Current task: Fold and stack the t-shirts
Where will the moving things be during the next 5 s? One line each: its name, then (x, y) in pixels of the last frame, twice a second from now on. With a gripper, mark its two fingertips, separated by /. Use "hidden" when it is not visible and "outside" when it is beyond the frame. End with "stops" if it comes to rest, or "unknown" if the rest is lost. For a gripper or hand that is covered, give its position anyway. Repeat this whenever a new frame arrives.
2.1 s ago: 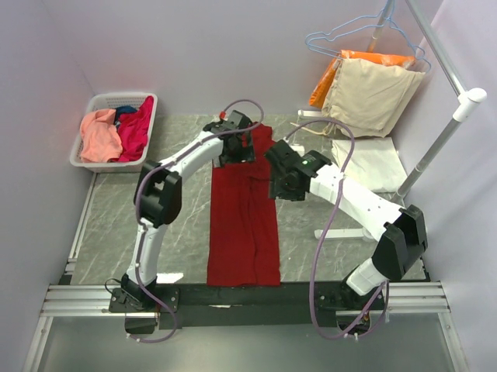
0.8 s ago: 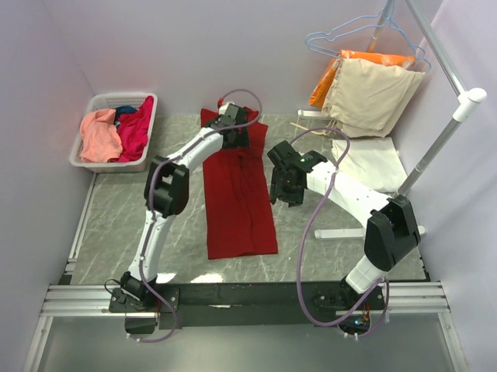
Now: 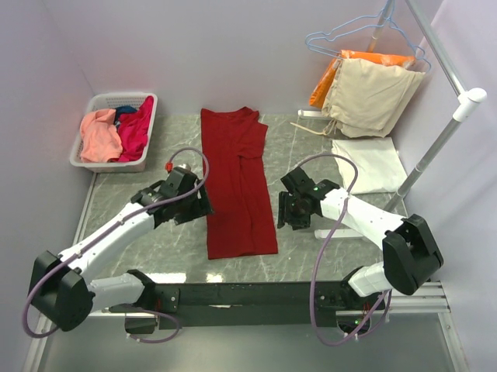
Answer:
dark red t-shirt: (237, 183) (237, 183) (237, 183) (237, 183) (237, 186) (236, 187) (236, 181) (235, 175) (233, 167) stops
robot's left gripper: (194, 218)/(213, 211) (201, 249)/(211, 246) (207, 258)/(215, 255) (210, 256)/(217, 252) (210, 254)/(210, 254) (204, 270)/(204, 270) (207, 243)/(207, 243) (201, 206)/(201, 206) (204, 170)/(204, 170) (191, 163)/(213, 159) (185, 149)/(208, 144)
robot's right gripper: (279, 226)/(292, 228) (278, 230)/(288, 232) (273, 241)/(282, 242) (269, 246)/(278, 246) (271, 250)/(271, 250) (275, 266)/(275, 266) (264, 237)/(264, 237) (262, 194)/(262, 194) (255, 171)/(255, 171) (258, 168)/(265, 169) (257, 159)/(263, 161)

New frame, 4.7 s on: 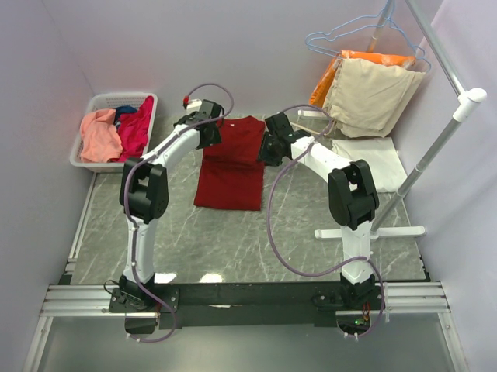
dark red t-shirt: (231, 164) (232, 164) (233, 164) (233, 164) (233, 164) (233, 164) (233, 179) (234, 199) (236, 199) (235, 193) (232, 187)
robot's left gripper: (187, 149)/(210, 143) (189, 157)/(212, 153) (187, 202)/(209, 199) (188, 197)/(208, 191) (191, 200)/(208, 194) (201, 199)/(201, 199) (197, 213)/(197, 213) (205, 244)/(205, 244) (203, 226)/(203, 226) (199, 193)/(199, 193) (195, 165)/(195, 165)
robot's right gripper: (258, 162)/(264, 164) (253, 166)/(259, 167) (263, 198)/(269, 199) (256, 203)/(261, 203) (254, 208)/(258, 209) (255, 212)/(255, 212) (261, 223)/(261, 223) (268, 246)/(268, 246) (272, 231)/(272, 231) (268, 180)/(268, 180) (254, 153)/(254, 153)

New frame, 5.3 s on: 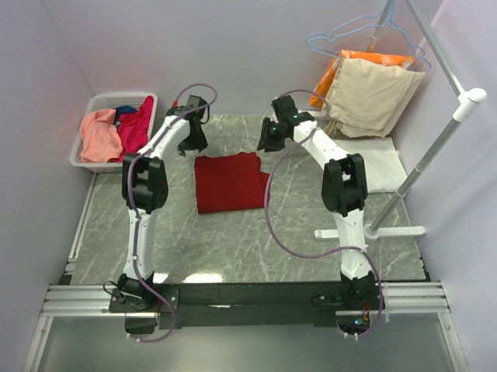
dark red t-shirt: (231, 183) (231, 183) (231, 183) (231, 183) (230, 183) (230, 183) (255, 177) (297, 165) (334, 159) (353, 162) (364, 165)
robot's left gripper: (185, 156)/(198, 152) (172, 152)/(190, 145) (168, 177)/(186, 170) (159, 172)/(177, 163) (154, 170)/(172, 161) (153, 169)/(171, 159) (156, 171)/(174, 162) stops
robot's right gripper: (259, 149)/(264, 150) (266, 163)/(280, 166) (258, 175)/(273, 177) (252, 179)/(266, 181) (246, 184)/(252, 185) (249, 185)/(249, 185) (276, 178)/(276, 178) (323, 155)/(323, 155) (356, 152)/(356, 152) (374, 150)/(374, 150) (392, 163)/(392, 163)

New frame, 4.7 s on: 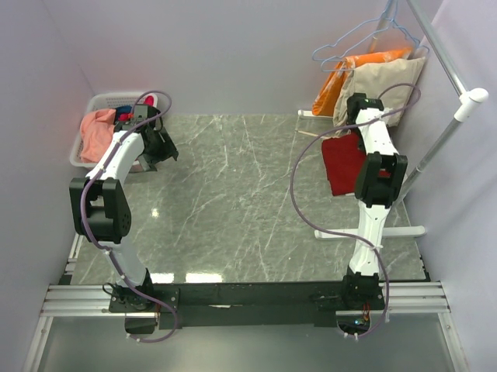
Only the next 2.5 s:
dark red t-shirt: (356, 164) (371, 165) stops
robot's left gripper: (157, 169)/(175, 160) (157, 169)/(175, 160) (160, 169)/(177, 159) (161, 168)/(180, 158) (174, 160)/(198, 152) (179, 163)/(203, 157)
robot's right gripper: (381, 159)/(381, 159) (398, 162)/(398, 162) (390, 161)/(399, 164) (377, 147)/(387, 150) (307, 165)/(318, 166) (281, 184)/(294, 184)

